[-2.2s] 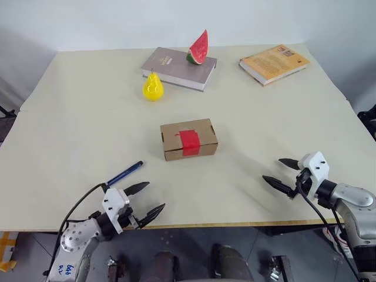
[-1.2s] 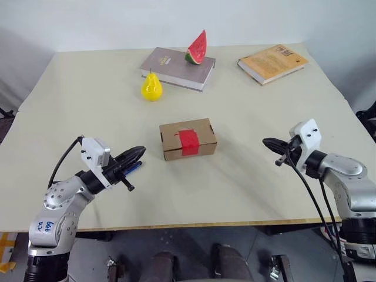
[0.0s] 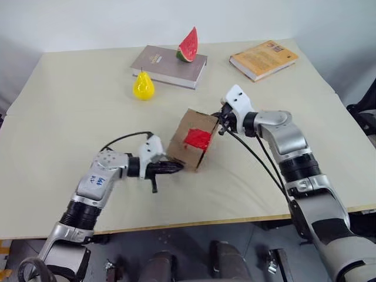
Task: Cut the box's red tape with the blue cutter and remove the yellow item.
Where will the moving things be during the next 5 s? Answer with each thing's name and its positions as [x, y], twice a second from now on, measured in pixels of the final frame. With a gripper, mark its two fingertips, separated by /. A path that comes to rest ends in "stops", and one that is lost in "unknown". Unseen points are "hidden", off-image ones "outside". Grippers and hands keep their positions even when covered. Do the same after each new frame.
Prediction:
cardboard box with red tape: [193, 140] [196, 146] [201, 149] [206, 152] [214, 154] [218, 152] stops
left gripper: [184, 166]/[184, 167] [193, 171]/[193, 173] [197, 172]/[197, 174] [204, 174]/[204, 176] [218, 176]/[218, 178] [200, 152]/[201, 156] [142, 137]/[152, 152] [85, 164]/[99, 186] [78, 179]/[89, 198] [99, 178]/[105, 189] [120, 176]/[121, 181]
right gripper: [210, 115]/[210, 117] [209, 121]/[209, 123] [214, 129]/[214, 131] [218, 136]/[218, 137] [227, 138]/[227, 140] [248, 125]/[246, 129] [266, 118]/[256, 131] [272, 125]/[259, 145] [274, 131]/[263, 153] [276, 133]/[266, 157] [278, 135]/[269, 161]

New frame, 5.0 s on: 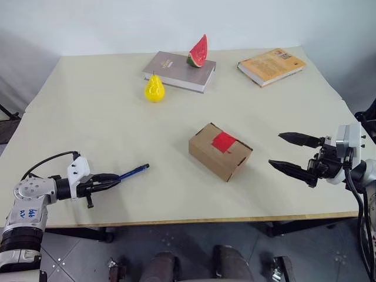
blue cutter: [129, 175] [142, 179] [159, 184] [158, 185] [159, 187] [160, 188] [160, 188] [162, 190] [164, 191] stops
left gripper: [120, 176]/[121, 181] [133, 179]/[134, 184] [149, 183]/[150, 187] [148, 182]/[150, 198] [150, 182]/[152, 202] [152, 186]/[152, 192] [153, 187]/[153, 193] [154, 188]/[154, 194] [155, 190]/[155, 196] [157, 191]/[157, 198] [158, 192]/[158, 198]
right gripper: [278, 135]/[269, 161] [248, 143]/[242, 159] [210, 158]/[210, 160] [219, 159]/[219, 160] [225, 161]/[225, 163] [218, 168]/[218, 169] [183, 189]/[183, 190] [175, 190]/[175, 192] [171, 190]/[172, 193] [181, 188]/[181, 191] [171, 190]/[171, 192]

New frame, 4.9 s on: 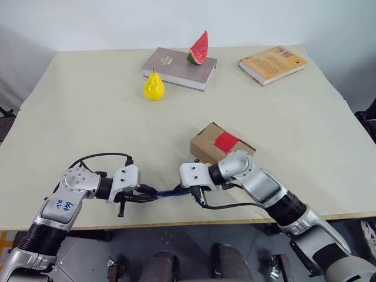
blue cutter: [166, 193] [165, 185] [174, 163] [188, 137] [192, 132] [192, 133] [192, 132] [196, 125] [220, 109] [238, 104] [236, 118]
left gripper: [157, 192]/[158, 198] [157, 184]/[157, 190] [165, 164]/[167, 169] [180, 137]/[183, 144] [182, 134]/[184, 140] [181, 137]/[184, 143] [174, 136]/[178, 145] [151, 131]/[164, 151] [174, 137]/[181, 154] [197, 138]/[200, 144] [211, 139]/[211, 140]
right gripper: [173, 190]/[174, 192] [176, 162]/[176, 172] [185, 137]/[185, 147] [191, 125]/[192, 127] [192, 136]/[188, 140] [190, 134]/[188, 140] [193, 130]/[192, 136] [203, 119]/[202, 125] [226, 106]/[225, 110] [243, 102]/[241, 107] [238, 116]/[237, 120]

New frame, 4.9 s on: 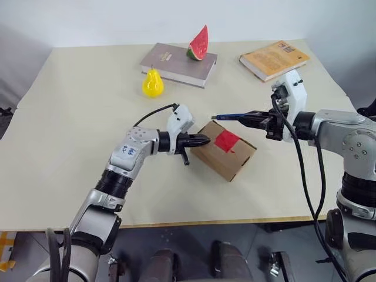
cardboard box with red tape: [223, 151] [224, 151] [226, 153] [227, 153] [227, 153] [227, 153] [229, 154] [231, 155] stops
blue cutter: [236, 117] [237, 122] [245, 124] [250, 123] [247, 126] [250, 128] [256, 131] [259, 135] [263, 136] [260, 137] [263, 141]
left gripper: [210, 139]/[210, 140] [213, 139]/[213, 140] [216, 139]/[216, 141] [217, 138]/[217, 140] [218, 139]/[218, 140] [220, 139]/[220, 140] [222, 139]/[222, 141] [224, 139]/[224, 141] stops
right gripper: [238, 115]/[237, 119] [239, 120]/[237, 125] [247, 123]/[246, 127] [251, 122]/[250, 126] [247, 125]/[246, 129] [251, 127]/[250, 131] [256, 130]/[254, 135] [260, 134]/[259, 138] [264, 137]/[263, 141] [260, 137]/[259, 141] [263, 142]/[262, 146]

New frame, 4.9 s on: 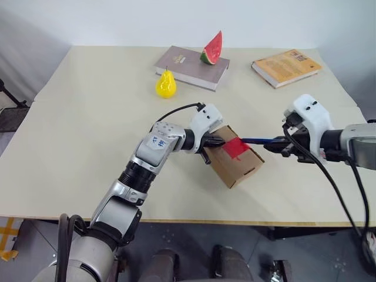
cardboard box with red tape: [233, 156] [230, 156] [227, 156] [230, 156] [229, 156] [225, 156] [227, 156] [215, 159] [200, 166] stops
blue cutter: [264, 142] [259, 139] [254, 137] [278, 146] [289, 142] [286, 163] [288, 164] [288, 163] hidden hidden [286, 162]
left gripper: [226, 141]/[226, 143] [224, 141]/[224, 143] [223, 141]/[223, 143] [225, 142]/[225, 143] [224, 143]/[224, 144] [214, 147]/[214, 149] [195, 161]/[195, 163] [193, 154]/[193, 155] [181, 159]/[181, 161] [184, 158]/[184, 159] [194, 152]/[194, 154]
right gripper: [264, 142]/[263, 146] [259, 140]/[258, 144] [253, 137]/[252, 141] [283, 146]/[282, 151] [297, 141]/[296, 145] [293, 154]/[293, 156] [256, 141]/[255, 143] [233, 152]/[232, 154] [215, 161]/[215, 163] [216, 155]/[212, 161] [223, 141]/[212, 156]

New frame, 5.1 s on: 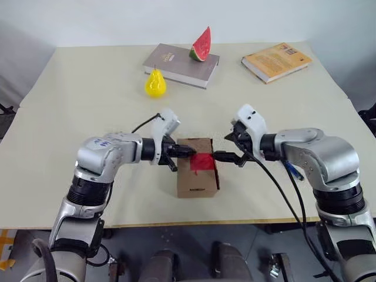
cardboard box with red tape: [198, 168] [202, 169] [204, 169] [199, 169] [194, 170] [193, 171] [200, 167] [215, 156] [206, 160] [208, 151] [206, 153]
blue cutter: [286, 162] [286, 162] hidden [282, 164] [271, 159] [271, 160] [277, 161] [283, 162] stops
left gripper: [196, 151]/[196, 153] [198, 154]/[198, 156] [198, 154]/[198, 156] [197, 154]/[197, 156] [193, 155]/[193, 157] [193, 156]/[193, 157] [193, 154]/[193, 155] [190, 149]/[190, 150] [184, 131]/[184, 133] [190, 158]/[190, 160] [178, 162]/[178, 164]
right gripper: [224, 138]/[212, 155] [240, 164]/[229, 183] [252, 169]/[238, 182] [226, 172]/[217, 176] [206, 170]/[205, 172] [202, 170]/[202, 172] [208, 164]/[208, 166] [220, 147]/[220, 149] [213, 147]/[213, 150] [222, 140]/[222, 142] [230, 140]/[230, 142]

